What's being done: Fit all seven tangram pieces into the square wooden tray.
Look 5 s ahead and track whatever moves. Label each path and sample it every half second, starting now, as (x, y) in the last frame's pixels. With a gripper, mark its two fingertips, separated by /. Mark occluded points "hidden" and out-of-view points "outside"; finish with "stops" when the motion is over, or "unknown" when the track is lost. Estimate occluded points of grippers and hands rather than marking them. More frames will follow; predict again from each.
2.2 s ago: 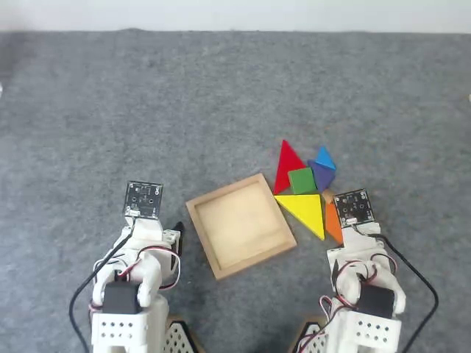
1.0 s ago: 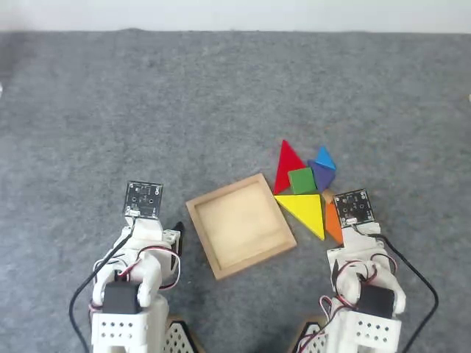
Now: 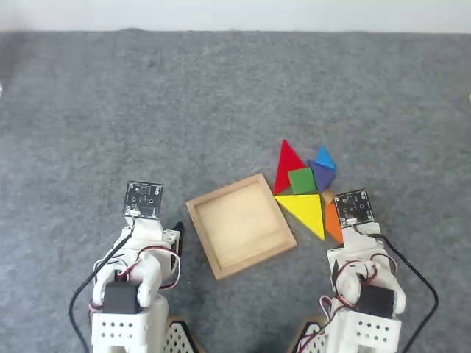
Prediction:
orange parallelogram: (334, 221) (334, 221) (334, 221) hidden hidden hidden hidden hidden hidden hidden (341, 229)
left gripper: (149, 225)/(158, 226) (149, 225)/(158, 226) (130, 221)/(138, 222) (126, 201)/(134, 202) (122, 181)/(130, 181) (124, 187)/(132, 187) (124, 188)/(132, 188) (120, 188)/(129, 188) stops
right gripper: (344, 235)/(351, 233) (344, 233)/(352, 232) (349, 231)/(356, 228) (330, 216)/(337, 212) (312, 200)/(319, 195) (298, 204)/(305, 198) (298, 204)/(306, 197) (298, 205)/(311, 194) (298, 206)/(316, 190) (302, 207)/(321, 190) (305, 207)/(322, 190)

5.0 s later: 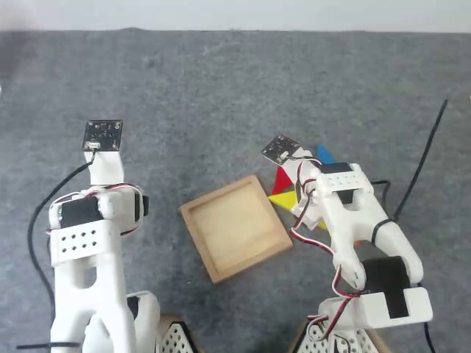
large yellow triangle: (303, 205) (289, 186) (289, 186) (289, 186) (288, 186) (288, 186) (287, 185) (286, 184) (285, 185) (289, 183) (297, 180)
large red triangle: (288, 168) (283, 158) (284, 156) (278, 149) stops
green square: (303, 179) (296, 165) hidden (302, 154) (302, 152) (303, 152) (304, 152) hidden hidden hidden hidden
right gripper: (305, 207)/(322, 190) (300, 195)/(318, 177) (286, 192)/(304, 171) (281, 193)/(298, 170) (275, 190)/(294, 168) (275, 191)/(294, 168) (274, 191)/(294, 168) (275, 191)/(293, 168) (278, 191)/(294, 169) (284, 189)/(301, 168) (291, 184)/(310, 166)

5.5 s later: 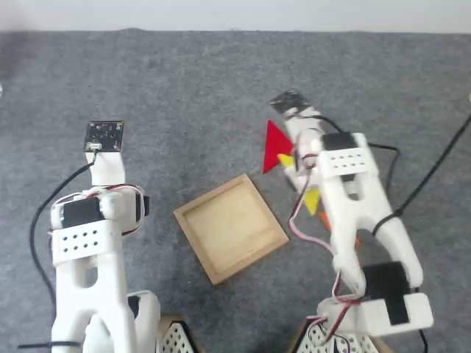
large yellow triangle: (305, 177) (248, 213) (252, 248) (252, 248) (252, 248) (247, 246) (235, 241) (224, 236) (210, 236) stops
right gripper: (299, 179)/(319, 163) (235, 212)/(255, 192) (223, 228)/(243, 208) (242, 230)/(261, 209) (265, 250)/(282, 228) (265, 250)/(282, 229) (250, 246)/(266, 224) (234, 241)/(249, 220) (220, 235)/(235, 214) (234, 199)/(252, 183) (270, 147)/(292, 139)

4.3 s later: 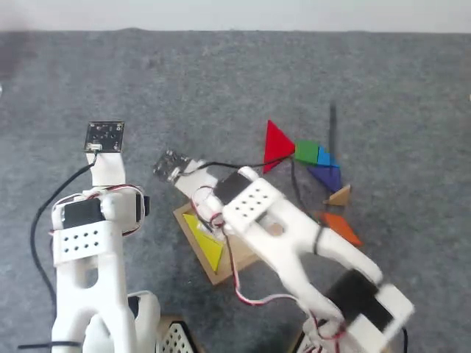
large red triangle: (276, 147) (276, 147) (276, 147) (277, 145) (272, 146) (270, 147) (267, 147) (265, 148) (262, 148) (259, 141) (259, 140)
right gripper: (216, 225)/(232, 205) (262, 161)/(282, 149) (268, 145)/(292, 139) (269, 142)/(294, 138) (263, 145)/(287, 136) (260, 149)/(283, 135) (255, 153)/(277, 135) (254, 152)/(277, 139) (254, 150)/(278, 138) (255, 147)/(276, 134) (252, 145)/(271, 130)

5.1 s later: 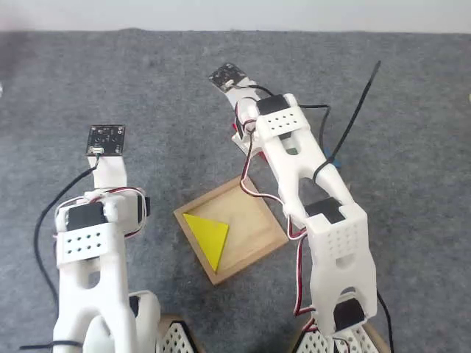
large red triangle: (259, 140) (259, 139) (255, 143) (255, 143) (258, 143) (260, 148) (261, 151) (262, 151) (261, 152) stops
right gripper: (251, 144)/(270, 129) (250, 150)/(269, 131) (251, 151)/(269, 132) (252, 148)/(269, 130) (239, 140)/(261, 129) (244, 142)/(266, 130) (252, 150)/(266, 131) (261, 157)/(268, 134) (263, 159)/(270, 135) stops

